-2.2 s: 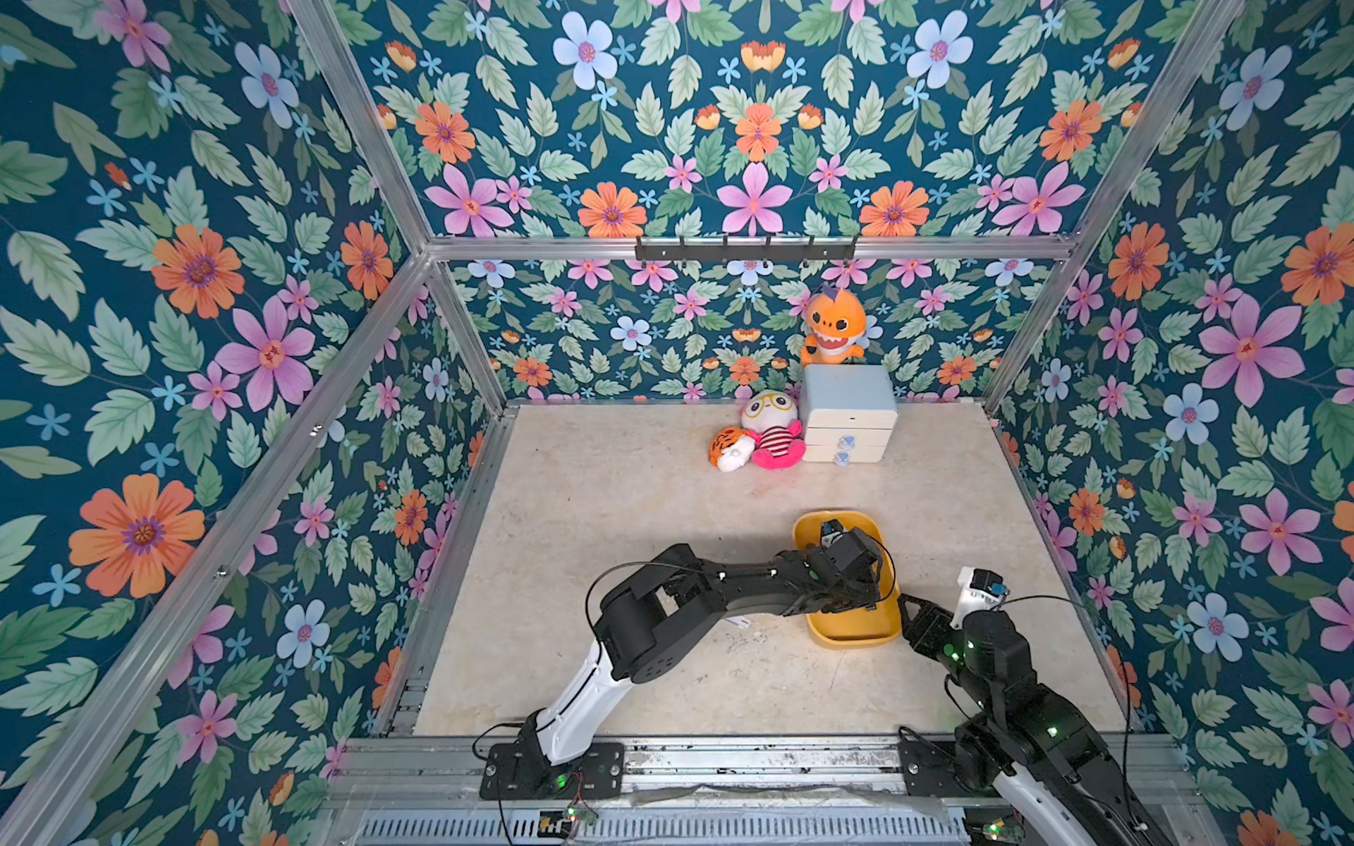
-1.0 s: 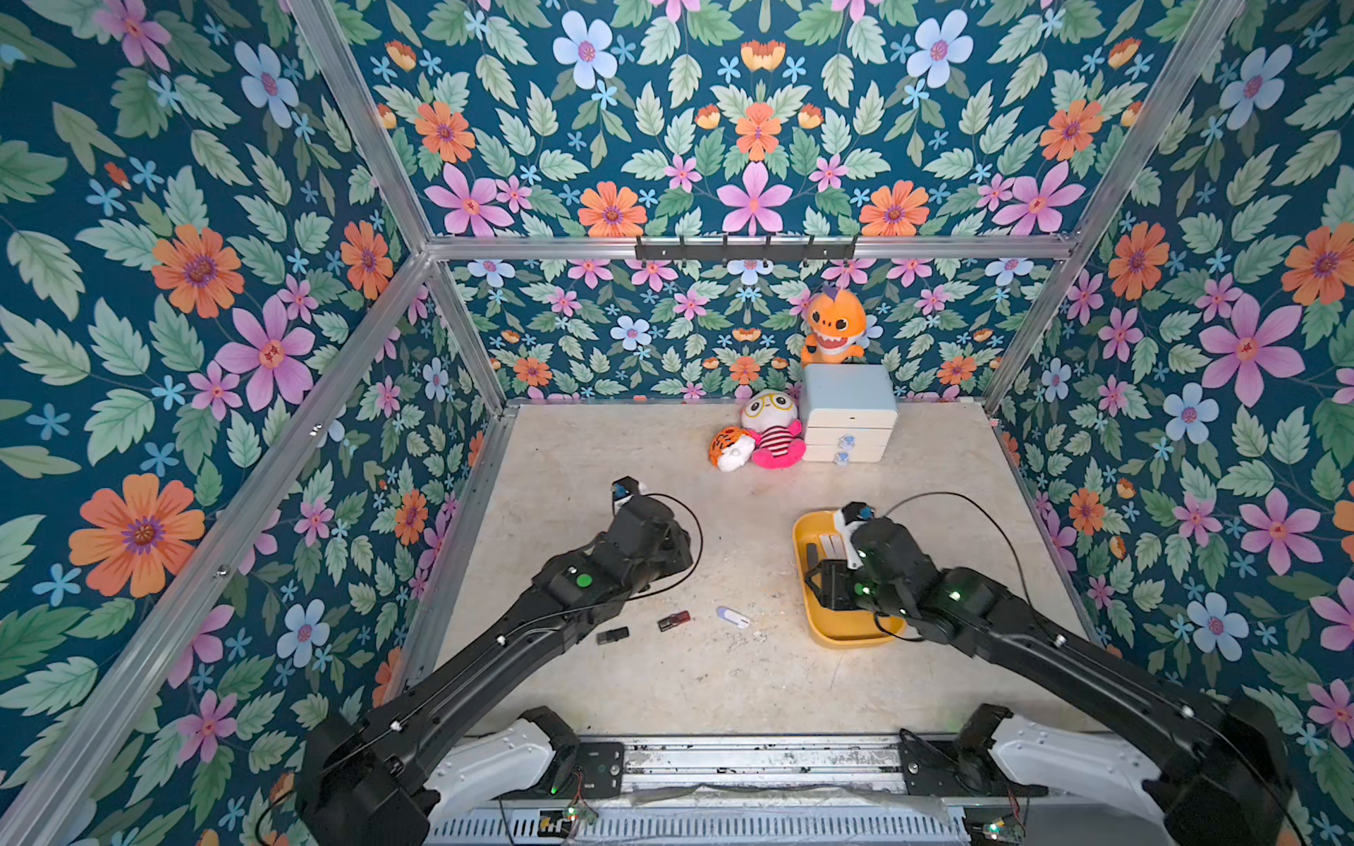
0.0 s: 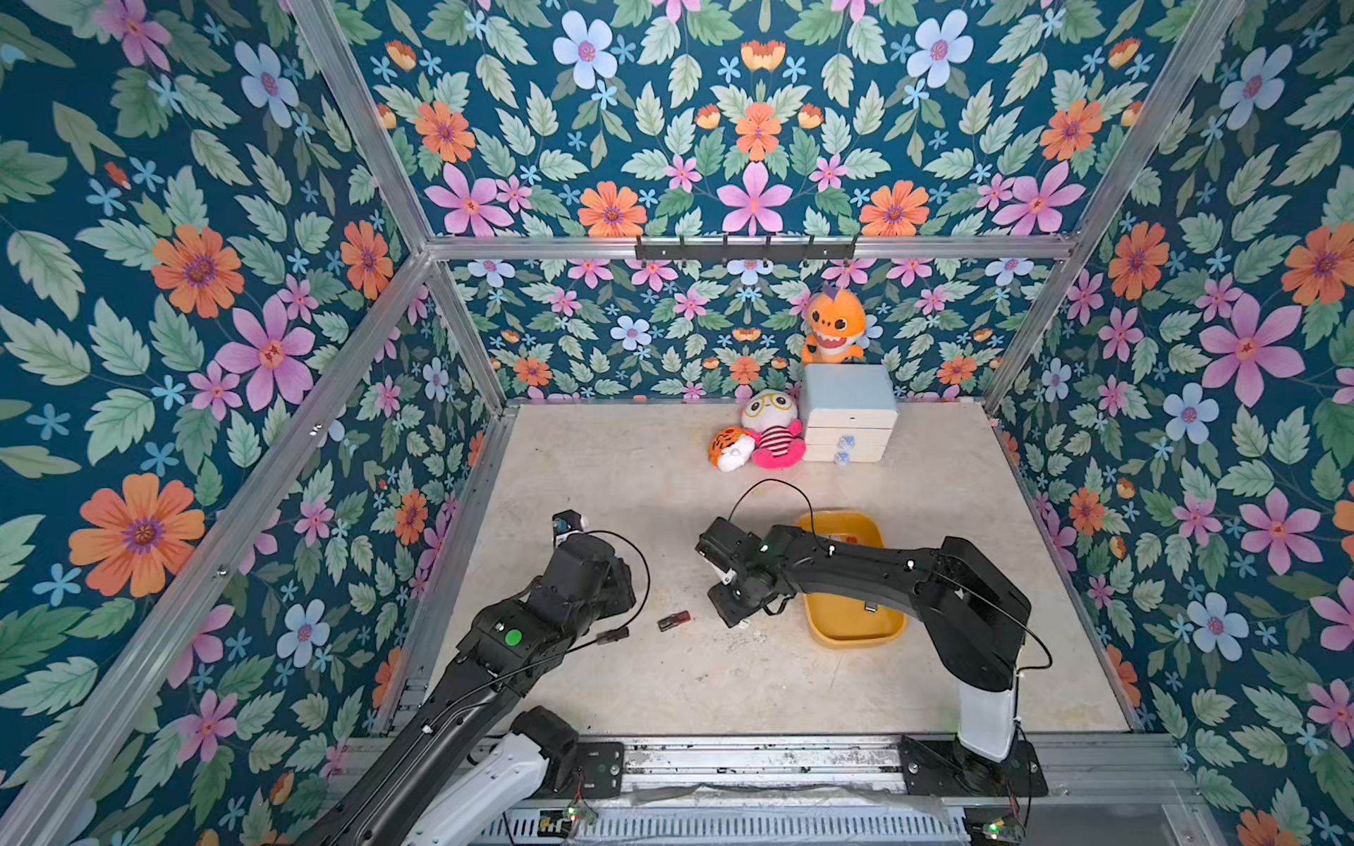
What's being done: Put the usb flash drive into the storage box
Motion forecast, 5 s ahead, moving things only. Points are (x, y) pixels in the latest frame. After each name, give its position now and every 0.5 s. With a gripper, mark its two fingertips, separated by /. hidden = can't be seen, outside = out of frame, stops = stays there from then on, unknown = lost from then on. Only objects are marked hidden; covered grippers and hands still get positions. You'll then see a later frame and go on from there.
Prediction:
white usb flash drive: (732, 618) hidden hidden hidden hidden hidden hidden (853, 596) stops
robot's left gripper: (596, 582)/(630, 572) (597, 581)/(632, 572) (598, 582)/(633, 573) (600, 584)/(635, 574) (603, 583)/(638, 574) (606, 585)/(641, 576) (608, 587)/(645, 578) (633, 585)/(670, 580) (659, 595)/(691, 593) (672, 623)/(703, 621) (677, 624)/(703, 622)
robot's right gripper: (721, 613)/(744, 598) (729, 626)/(745, 614) (735, 620)/(739, 617) (772, 563)/(780, 561) (849, 599)/(858, 599) (848, 601)/(857, 601) (847, 597)/(856, 597) (840, 578)/(862, 580) (852, 576)/(877, 578) stops

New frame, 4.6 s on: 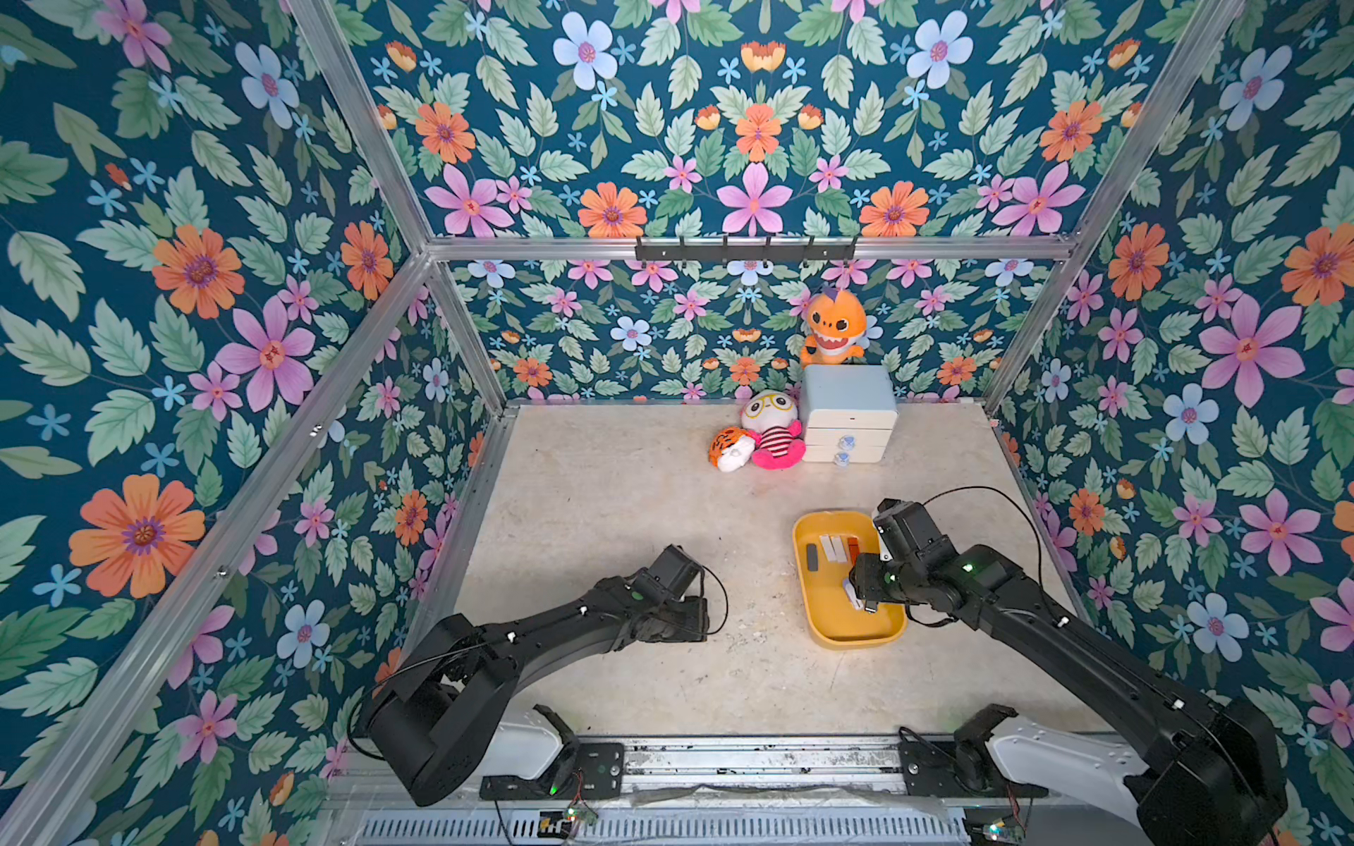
robot's left gripper: (677, 627)/(708, 625) (677, 623)/(700, 622) (680, 623)/(686, 624) (726, 596)/(735, 596) (841, 573)/(850, 572) (837, 589)/(845, 588) (839, 592)/(848, 590) (832, 595)/(850, 592) (834, 570)/(857, 566) (627, 544)/(651, 534) (561, 570)/(586, 559)
robot's right gripper: (850, 577)/(877, 579) (850, 578)/(877, 580) (850, 578)/(877, 580) (862, 571)/(889, 575) (921, 582)/(948, 595) (924, 590)/(951, 604) (922, 588)/(948, 602) (920, 588)/(946, 602) (915, 582)/(940, 595) (815, 553)/(841, 557) (662, 623)/(690, 609)

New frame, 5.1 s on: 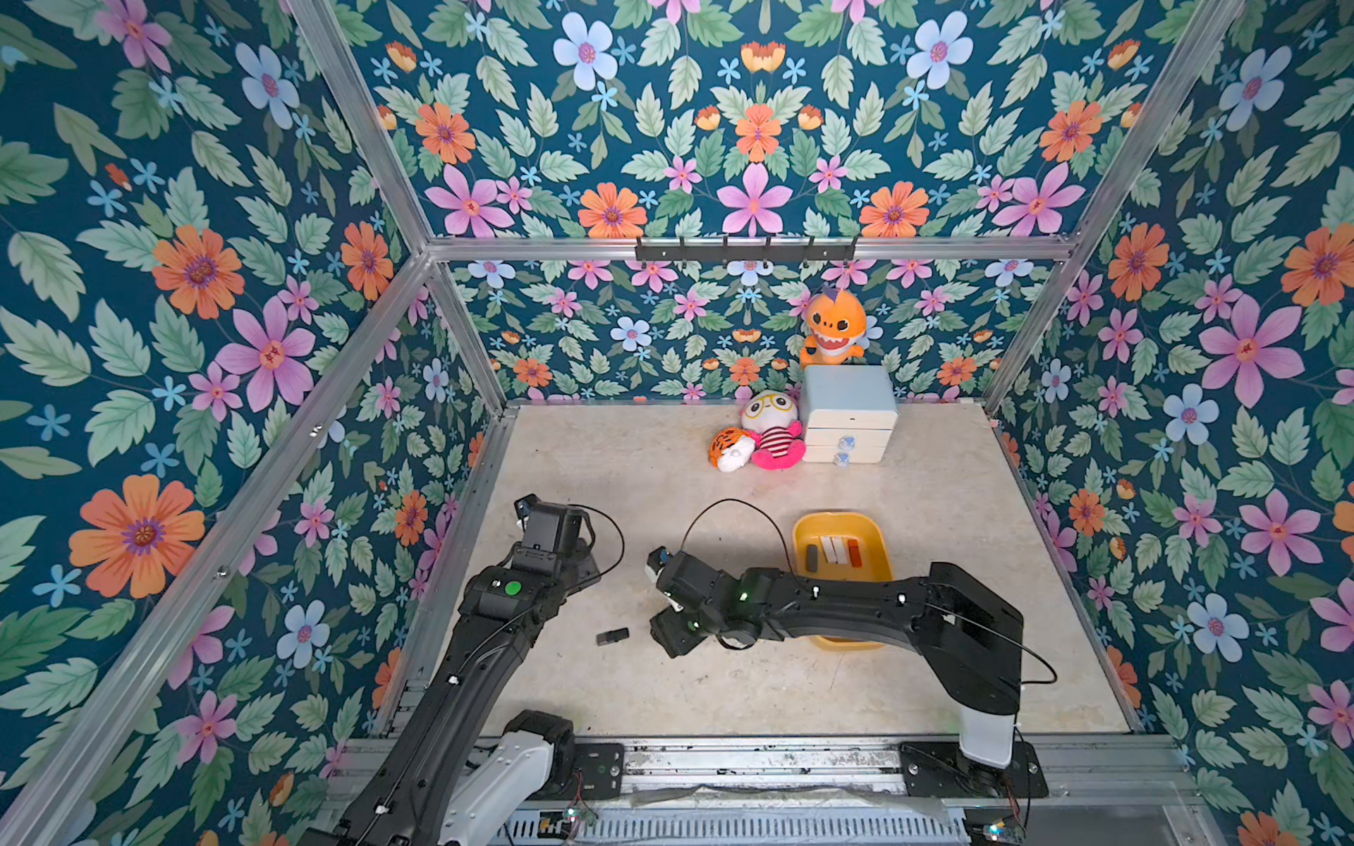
black usb flash drive: (611, 634) (611, 634) (611, 634) (612, 634) (650, 620) (743, 589) (816, 567) (816, 581) (815, 594) stops
robot's left gripper: (559, 570)/(585, 558) (559, 571)/(585, 558) (559, 572)/(585, 560) (562, 573)/(588, 561) (564, 572)/(590, 559) (565, 572)/(592, 560) (571, 572)/(598, 560) (571, 572)/(599, 560) (571, 574)/(605, 560) (562, 577)/(615, 556) (559, 547)/(611, 531)
robot's right gripper: (655, 632)/(683, 611) (637, 656)/(651, 618) (618, 645)/(624, 613) (616, 639)/(618, 620) (629, 639)/(631, 627) (698, 585)/(704, 574) (817, 569)/(826, 567) (822, 600)/(832, 602) (816, 601)/(826, 602) (816, 578)/(839, 582) (914, 534)/(953, 548)

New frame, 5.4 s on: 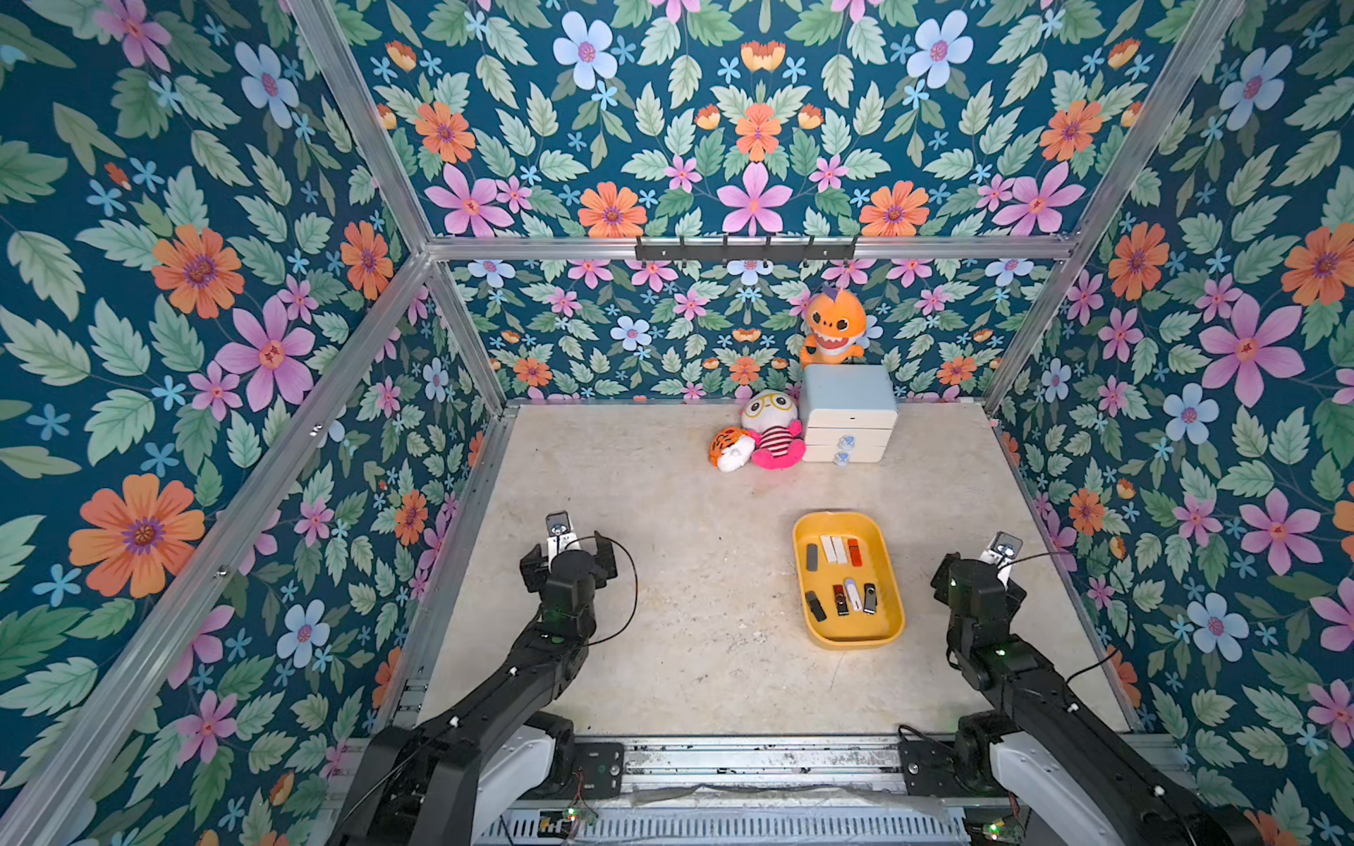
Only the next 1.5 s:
robot's left gripper: (539, 548)/(593, 536) (529, 531)/(579, 521) (532, 514)/(582, 507) (534, 514)/(584, 507)
robot's right gripper: (955, 556)/(999, 577) (960, 535)/(1001, 555) (936, 511)/(987, 530) (934, 511)/(985, 529)

